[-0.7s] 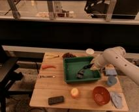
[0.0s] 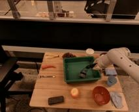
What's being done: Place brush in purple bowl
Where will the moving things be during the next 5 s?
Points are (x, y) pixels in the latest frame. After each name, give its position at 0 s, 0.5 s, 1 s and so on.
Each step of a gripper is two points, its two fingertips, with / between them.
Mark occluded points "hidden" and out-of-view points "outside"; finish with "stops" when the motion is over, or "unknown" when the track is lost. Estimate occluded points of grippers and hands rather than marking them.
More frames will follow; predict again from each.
black dish brush: (87, 70) (93, 63) (99, 56) (105, 50) (110, 48) (114, 48) (112, 50) (110, 52) (109, 54) (108, 54) (107, 54)
robot's right gripper: (94, 66)/(94, 65) (94, 62)/(94, 61) (102, 55)/(102, 54) (110, 47)/(110, 46) (113, 45)/(114, 44) (119, 45)/(119, 44) (117, 47)/(117, 46) (115, 50)/(116, 49) (113, 51)/(113, 50) (111, 51)/(112, 50) (111, 51)/(111, 50)

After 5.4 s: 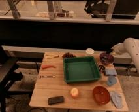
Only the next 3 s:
robot's right gripper: (111, 52)/(111, 51) (111, 52)/(111, 51) (111, 53)/(111, 52) (111, 53)/(111, 52) (110, 53)/(110, 52) (109, 54)/(109, 50) (108, 57)/(109, 46)

